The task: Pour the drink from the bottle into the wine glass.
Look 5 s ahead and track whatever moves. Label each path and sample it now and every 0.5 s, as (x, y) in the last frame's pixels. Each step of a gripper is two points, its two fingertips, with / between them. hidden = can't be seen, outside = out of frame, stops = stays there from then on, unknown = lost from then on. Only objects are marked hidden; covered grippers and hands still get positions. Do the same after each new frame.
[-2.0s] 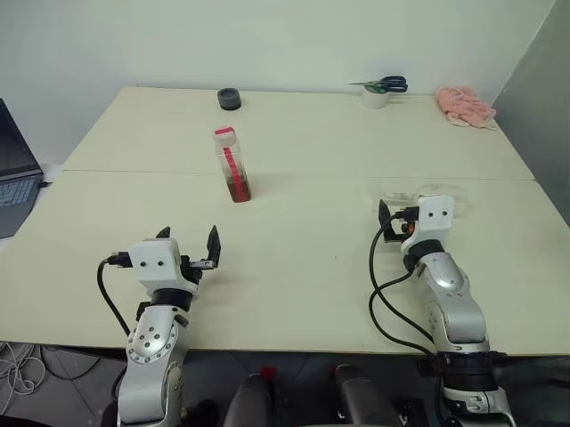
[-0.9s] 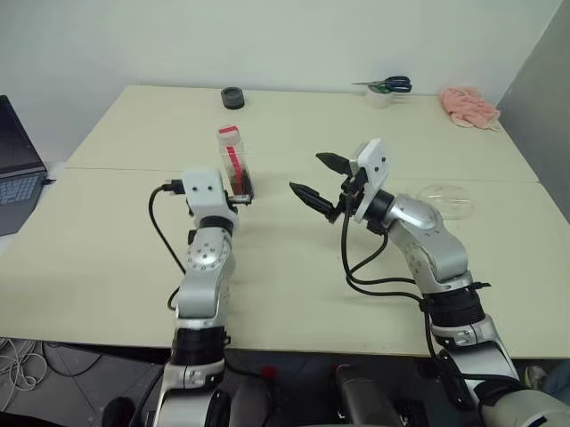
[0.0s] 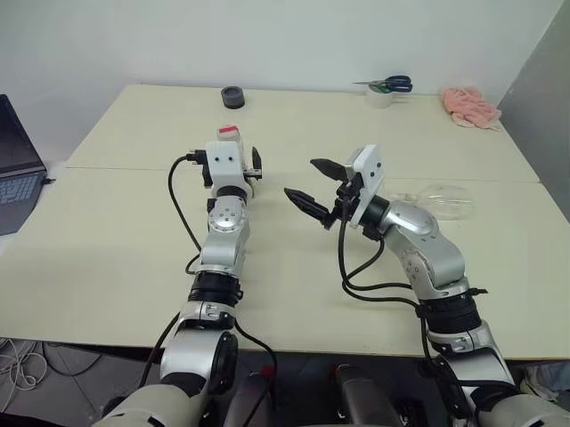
clear drink bottle with red tape: (234, 168) (234, 168) (245, 179) (274, 194) (286, 200) stops
white bottle cap with red tape: (225, 134) (230, 133) (237, 143) (271, 160) (285, 168) stops
left gripper: (215, 149)/(254, 147) (221, 148)/(248, 146) (224, 162)/(256, 161) (257, 175)/(284, 186) (270, 181)/(295, 195) (271, 181)/(297, 194) (272, 181)/(298, 192) (272, 181)/(300, 191) (272, 181)/(299, 192) stops
right gripper: (284, 189)/(310, 161) (288, 191)/(313, 164) (303, 173)/(332, 148) (282, 178)/(314, 158) (273, 179)/(302, 162) (272, 173)/(297, 160) (272, 168)/(291, 158) (276, 164)/(289, 157) (272, 165)/(287, 156) (267, 172)/(288, 158) (263, 175)/(294, 156)

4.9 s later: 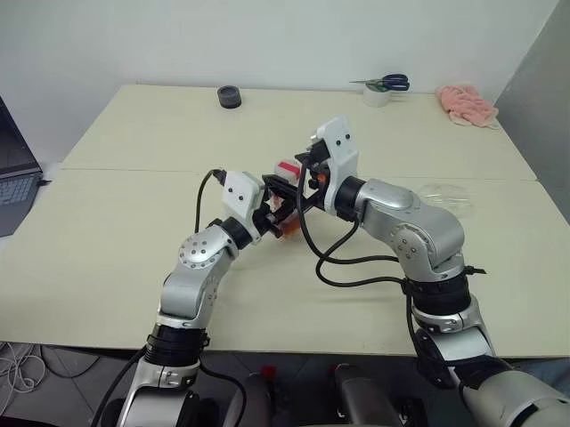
clear drink bottle with red tape: (288, 203) (289, 203) (303, 228) (297, 219) (310, 211) (311, 211) (304, 206) (311, 227) (312, 228) (314, 218) (309, 211)
white bottle cap with red tape: (288, 170) (289, 170) (304, 192) (297, 182) (311, 175) (313, 177) (307, 171) (316, 192) (317, 192) (320, 183) (314, 178)
left gripper: (273, 182)/(299, 196) (274, 182)/(300, 196) (293, 202)/(319, 218) (285, 194)/(313, 210) (297, 185)/(322, 205) (299, 186)/(323, 206) (294, 181)/(320, 198) (304, 200)/(329, 222) (304, 202)/(328, 223) (304, 193)/(332, 212) (299, 187)/(325, 206)
right gripper: (262, 176)/(295, 156) (269, 173)/(291, 159) (289, 206)/(295, 182) (279, 176)/(295, 142) (295, 181)/(323, 159) (295, 184)/(325, 164) (289, 177)/(311, 160) (305, 206)/(307, 183) (297, 199)/(301, 160) (289, 184)/(314, 153) (298, 175)/(334, 153)

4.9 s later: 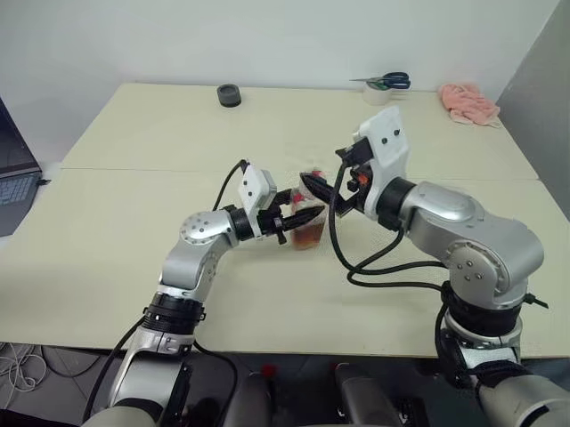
right gripper: (299, 173)/(335, 151) (293, 179)/(330, 162) (297, 177)/(326, 165) (302, 182)/(321, 166) (305, 197)/(318, 170) (302, 197)/(314, 162) (290, 187)/(309, 153) (286, 182)/(309, 152) (295, 183)/(316, 152) (302, 192)/(322, 159) (299, 194)/(318, 160)

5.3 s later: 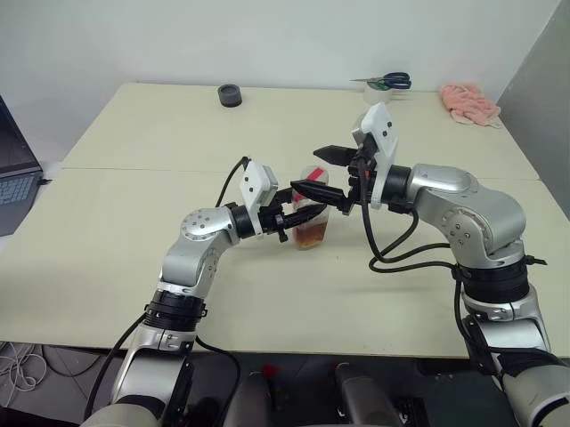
clear drink bottle with red tape: (311, 210) (311, 211) (312, 214) (313, 211) (312, 205) (252, 181) (190, 167) (189, 177) (190, 179) (186, 181) (180, 183)
white bottle cap with red tape: (314, 177) (314, 177) (352, 144) (396, 163) (427, 231) (434, 245) hidden (446, 250) hidden hidden hidden
left gripper: (300, 187)/(327, 206) (300, 188)/(326, 206) (302, 191)/(328, 209) (302, 189)/(329, 206) (300, 181)/(327, 199) (236, 162)/(265, 169) (168, 152)/(199, 150) (163, 164)/(199, 162) (165, 208)/(204, 210) (238, 227)/(268, 246) (279, 219)/(304, 247)
right gripper: (290, 183)/(313, 153) (295, 182)/(308, 165) (328, 148)/(348, 131) (376, 157)/(400, 146) (417, 210)/(441, 206) (349, 207)/(381, 189) (269, 204)/(294, 180) (261, 204)/(287, 181) (302, 196)/(329, 182) (369, 191)/(386, 187) (394, 184)/(403, 182)

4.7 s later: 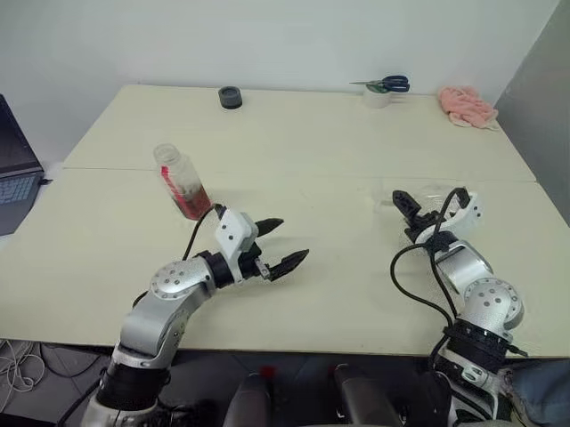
clear drink bottle with red tape: (182, 182) (179, 183) (176, 184) (168, 187) (172, 185) (175, 184) (175, 184) (175, 184) (175, 184) (175, 184) (181, 178)
clear wine glass: (427, 200) (424, 184) (420, 167) (384, 118) (342, 151) (308, 178) (309, 178) (309, 178) (310, 178) stops
left gripper: (284, 221)/(309, 250) (275, 218)/(301, 245) (266, 214)/(293, 240) (248, 212)/(278, 235) (235, 217)/(267, 238) (221, 222)/(254, 240) (191, 205)/(228, 220) (162, 188)/(202, 200) (144, 170)/(185, 180) (154, 165)/(196, 170) (164, 160)/(199, 162)
right gripper: (395, 192)/(404, 191) (393, 178)/(402, 177) (391, 163)/(399, 162) (350, 134)/(362, 134) (315, 170)/(332, 168) (283, 201)/(313, 184) (289, 183)/(313, 157) (294, 164)/(313, 131) (296, 150)/(311, 109) (297, 157)/(313, 118) (310, 151)/(331, 110)

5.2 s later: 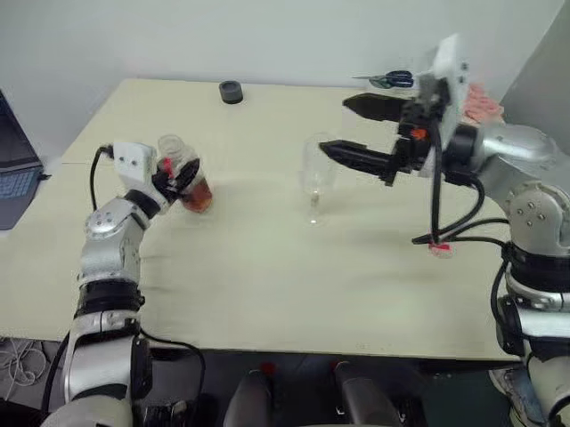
clear drink bottle with red tape: (185, 174) (261, 109) (269, 109) (274, 109) (279, 101) (280, 100) (282, 99) (281, 97) (276, 93) (257, 91) (239, 88)
left gripper: (168, 157)/(199, 158) (256, 95)/(284, 108) (279, 92)/(292, 117) (297, 92)/(289, 125) (304, 87)/(293, 118) (306, 88)/(294, 118) (310, 89)/(296, 117) (308, 89)/(294, 116) (304, 85)/(289, 112) (270, 80)/(276, 99) (236, 76)/(263, 86)
right gripper: (318, 145)/(342, 102) (367, 222)/(397, 191) (354, 225)/(385, 197) (346, 220)/(377, 192) (342, 213)/(372, 185) (342, 209)/(372, 181) (341, 207)/(372, 179) (343, 206)/(374, 178) (343, 206)/(374, 178) (340, 192)/(372, 162) (337, 179)/(369, 146)

